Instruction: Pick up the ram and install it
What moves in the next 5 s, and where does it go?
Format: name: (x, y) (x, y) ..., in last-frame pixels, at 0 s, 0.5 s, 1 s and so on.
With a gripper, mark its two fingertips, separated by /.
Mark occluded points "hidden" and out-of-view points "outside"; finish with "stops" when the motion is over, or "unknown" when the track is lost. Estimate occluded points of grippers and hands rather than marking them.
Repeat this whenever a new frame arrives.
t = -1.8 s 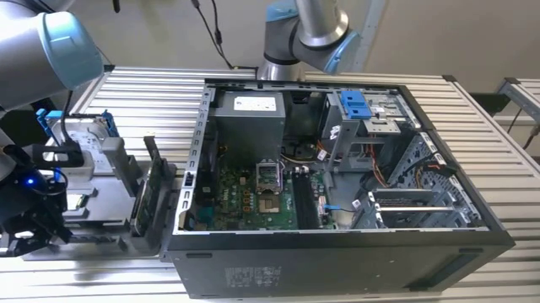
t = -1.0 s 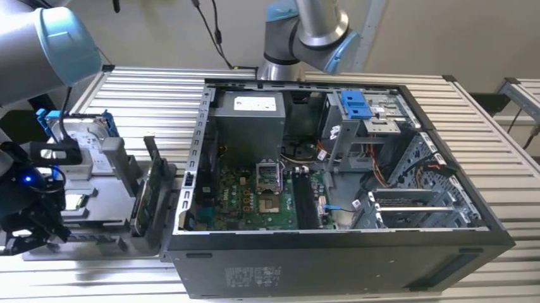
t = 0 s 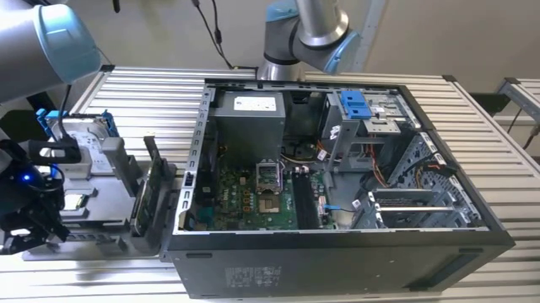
RAM stick: (67, 237) (67, 237) (66, 236) (65, 235) (64, 234) (63, 233) (62, 232) (60, 230) stops
gripper: (63, 241)/(62, 243) (63, 241)/(62, 243) (62, 241)/(61, 243) (61, 240)/(60, 242) (60, 239)/(59, 241) (59, 238)/(58, 241) (58, 237)/(57, 240) (57, 237)/(56, 239) stops

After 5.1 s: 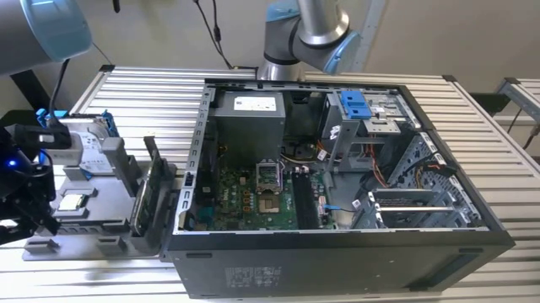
RAM stick: (57, 228) (55, 227) (54, 226) (53, 225) (52, 224) (51, 223) (50, 221) (49, 220) (48, 219) stops
gripper: (54, 234)/(53, 237) (52, 233)/(51, 236) (50, 232)/(49, 234) (49, 230)/(47, 233) (47, 229)/(46, 232) (46, 228)/(45, 231) (45, 227)/(43, 230) (43, 226)/(42, 228) (42, 224)/(40, 227) stops

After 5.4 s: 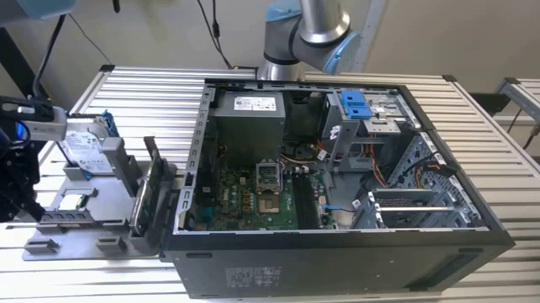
RAM stick: (45, 215) (43, 214) (41, 212) (39, 211) (37, 209) (35, 207) (34, 205) (31, 203) (29, 202) (27, 199) (25, 198)
gripper: (38, 221)/(36, 224) (37, 220)/(36, 223) (36, 219)/(34, 222) (32, 216)/(30, 218) (30, 214)/(29, 217) (28, 212)/(27, 215) (27, 211)/(25, 214) (25, 209)/(23, 212) (23, 207)/(21, 210) (21, 205)/(19, 208) (19, 203)/(17, 206)

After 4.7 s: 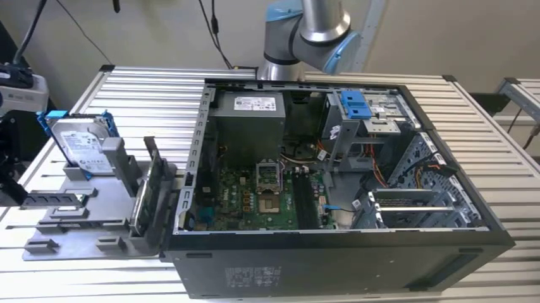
RAM stick: (26, 199) (24, 197) (22, 195) (20, 192) (18, 190) (15, 188) (12, 185) (9, 183) (6, 179) stops
gripper: (20, 205)/(18, 207) (18, 202)/(16, 205) (15, 200)/(13, 203) (12, 198)/(10, 201) (10, 196)/(8, 198) (8, 194)/(6, 197) (4, 190)/(2, 193) (2, 189)/(0, 191) outside stops

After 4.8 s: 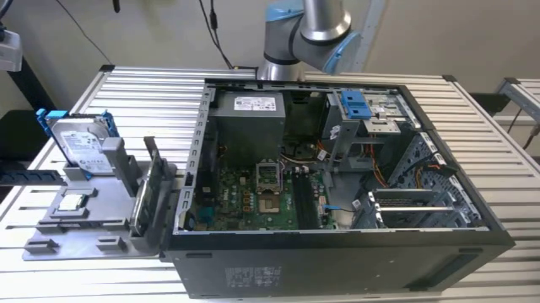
RAM stick: (5, 178) (8, 178) (10, 178) (14, 178) (18, 177) (22, 177) (24, 175) (26, 172) (22, 166) (16, 159) (13, 157)
gripper: outside outside (3, 182)/(0, 185) (6, 182)/(4, 185) (10, 182)/(8, 185) (15, 182)/(13, 185) (22, 182)/(20, 185) (23, 180)/(21, 183) (15, 172)/(13, 175) (8, 165)/(6, 168) (5, 162)/(3, 165)

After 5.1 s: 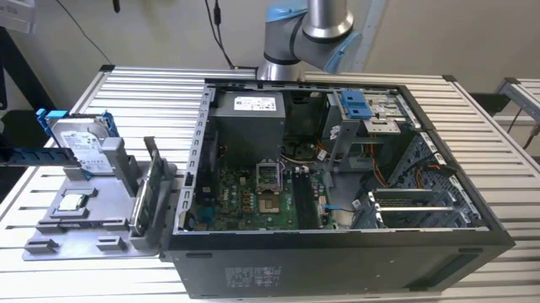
RAM stick: (13, 157) (13, 157) (17, 157) (30, 157) (44, 157) (60, 157) (76, 157) (91, 156) (105, 156) (117, 155) (128, 155)
gripper: (5, 162)/(3, 164) (5, 161)/(3, 164) (8, 161)/(5, 164) (18, 161)/(16, 164) (34, 161)/(32, 164) (51, 161)/(49, 164) (67, 161)/(65, 163) (84, 160)/(82, 163) (98, 160)/(96, 163) (110, 159)/(109, 162) (122, 159)/(120, 161)

